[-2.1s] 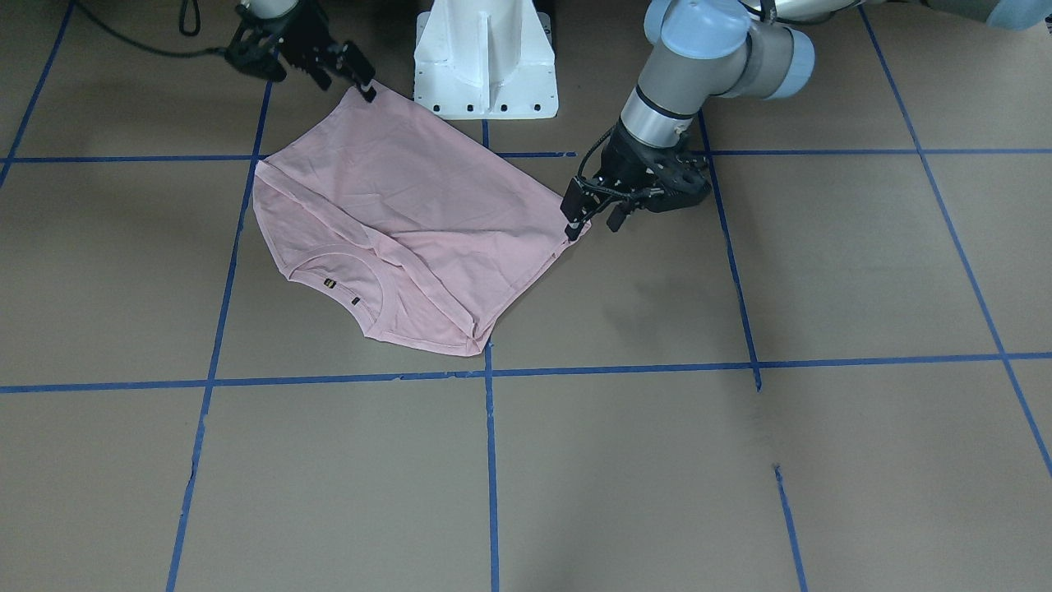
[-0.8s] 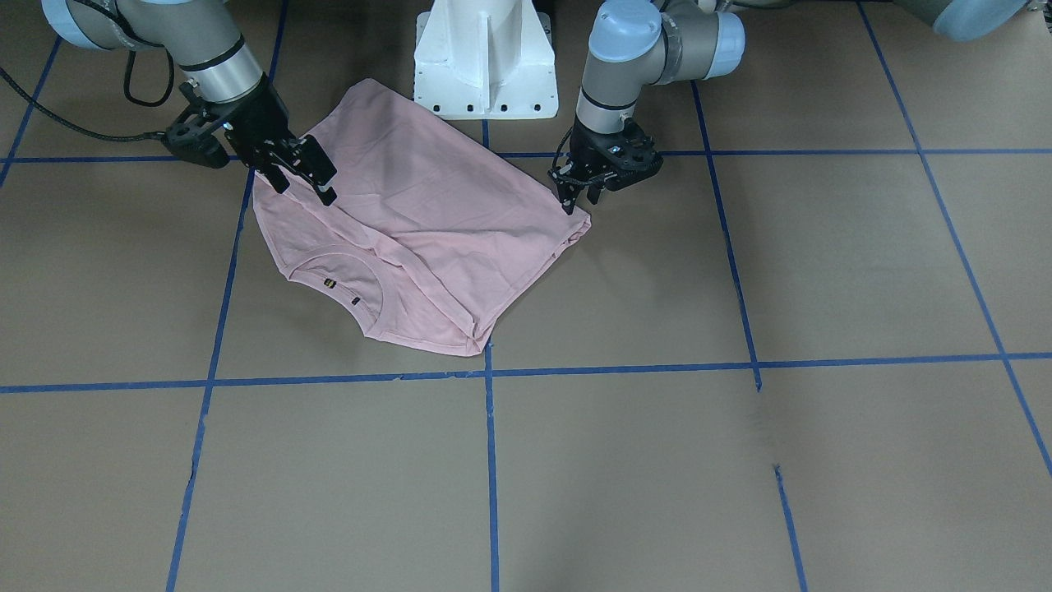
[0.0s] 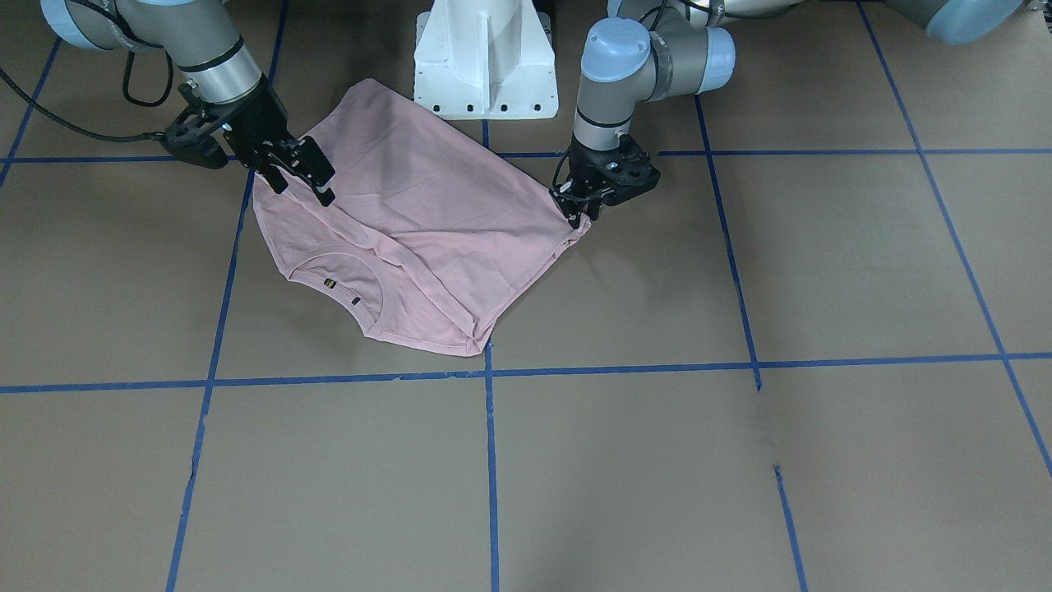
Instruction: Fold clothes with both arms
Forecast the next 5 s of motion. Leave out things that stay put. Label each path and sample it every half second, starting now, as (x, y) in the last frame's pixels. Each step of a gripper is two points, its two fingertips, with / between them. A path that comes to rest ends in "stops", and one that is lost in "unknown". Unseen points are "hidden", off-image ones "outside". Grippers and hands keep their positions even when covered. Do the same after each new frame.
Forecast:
pink T-shirt: (411, 225) (412, 225) (440, 253) (467, 282) (485, 306) (504, 329) (518, 347) stops
robot's left gripper: (589, 221)/(573, 228) (585, 226)/(584, 227) (609, 268)/(609, 268) (628, 401)/(627, 401) (654, 477)/(652, 478) (667, 400)/(644, 405) (663, 386)/(639, 390) stops
robot's right gripper: (329, 204)/(285, 193) (329, 205)/(285, 194) (330, 207)/(286, 196) (331, 208)/(287, 197) (364, 214)/(320, 205) (449, 200)/(409, 189) (472, 210)/(437, 194) (467, 213)/(435, 198) (463, 214)/(436, 200) (464, 216)/(439, 203) (455, 214)/(449, 212)

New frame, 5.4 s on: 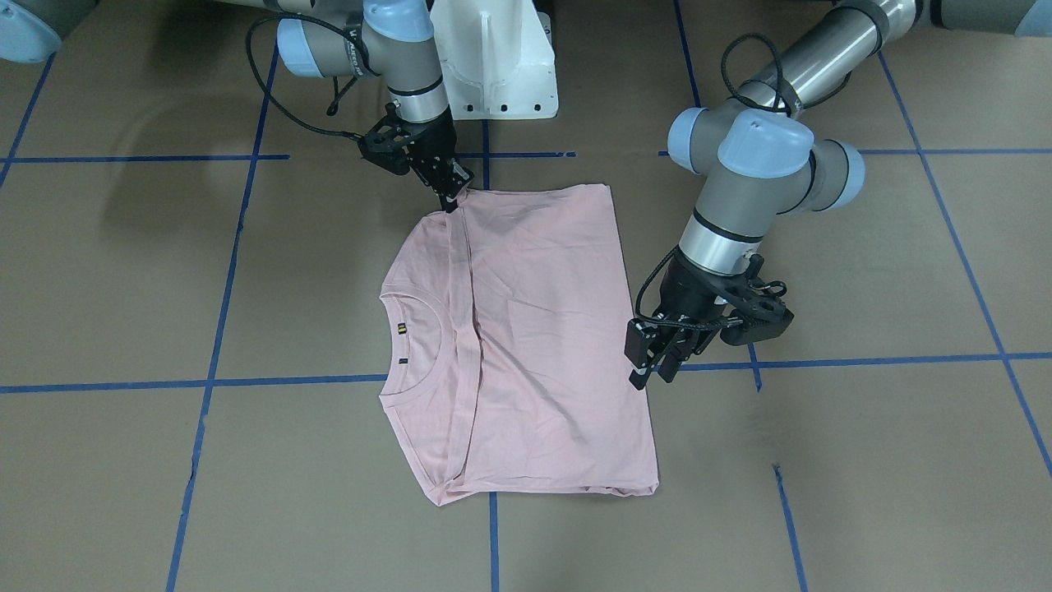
pink T-shirt: (518, 347) (512, 339) (507, 331) (503, 325) (502, 325) (502, 324) (501, 324) (501, 324) (497, 316) (481, 288) (466, 261)
robot's left gripper: (662, 382)/(635, 388) (643, 337)/(618, 345) (597, 218)/(574, 227) (600, 180)/(578, 193) (593, 166)/(572, 178) (591, 169)/(573, 180) (591, 172)/(573, 182) (588, 173)/(573, 182) (576, 175)/(576, 175) (567, 159)/(566, 159) (561, 140)/(561, 140)
robot's right gripper: (451, 212)/(450, 212) (444, 205)/(443, 205) (433, 191)/(432, 190) (431, 187)/(430, 186) (431, 185)/(430, 185) (429, 186)/(428, 185) (429, 185)/(428, 184) (429, 184)/(428, 184) (428, 185)/(427, 185) (424, 169)/(423, 169) (394, 121)/(393, 121)

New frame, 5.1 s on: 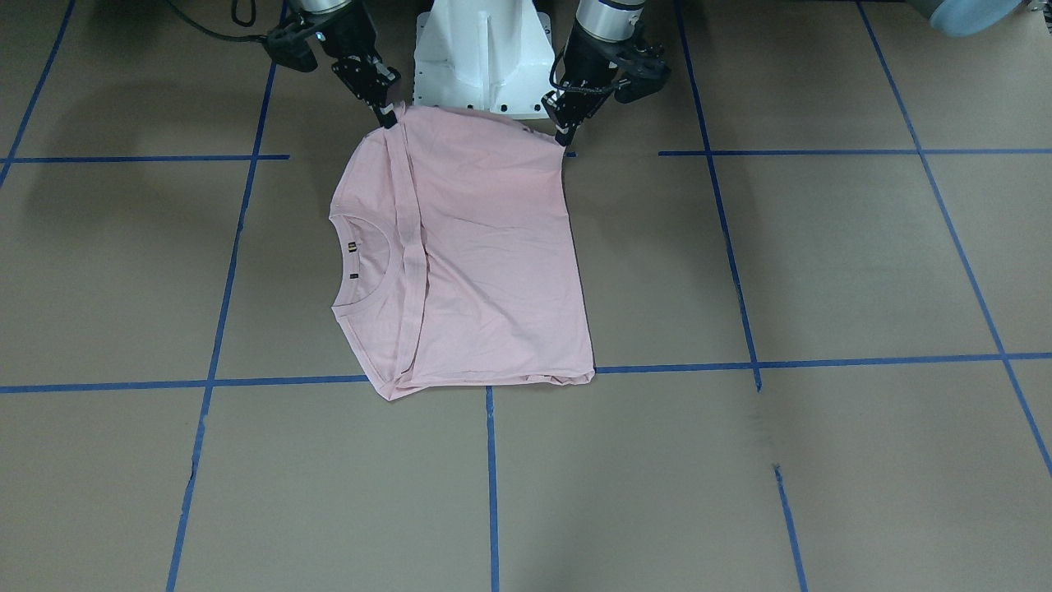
pink T-shirt: (464, 257) (467, 290) (472, 315) (482, 324) stops
robot's left gripper: (561, 147)/(561, 147) (581, 231)/(581, 232) (586, 290)/(586, 290) (619, 372)/(618, 372) (649, 406)/(623, 416) (754, 381)/(723, 383) (958, 353)/(920, 347) outside outside outside outside
robot's right gripper: (392, 127)/(391, 127) (397, 230)/(396, 229) (400, 299)/(399, 298) (404, 376)/(401, 374) (357, 454)/(317, 434) (207, 458)/(144, 440) outside outside outside outside outside

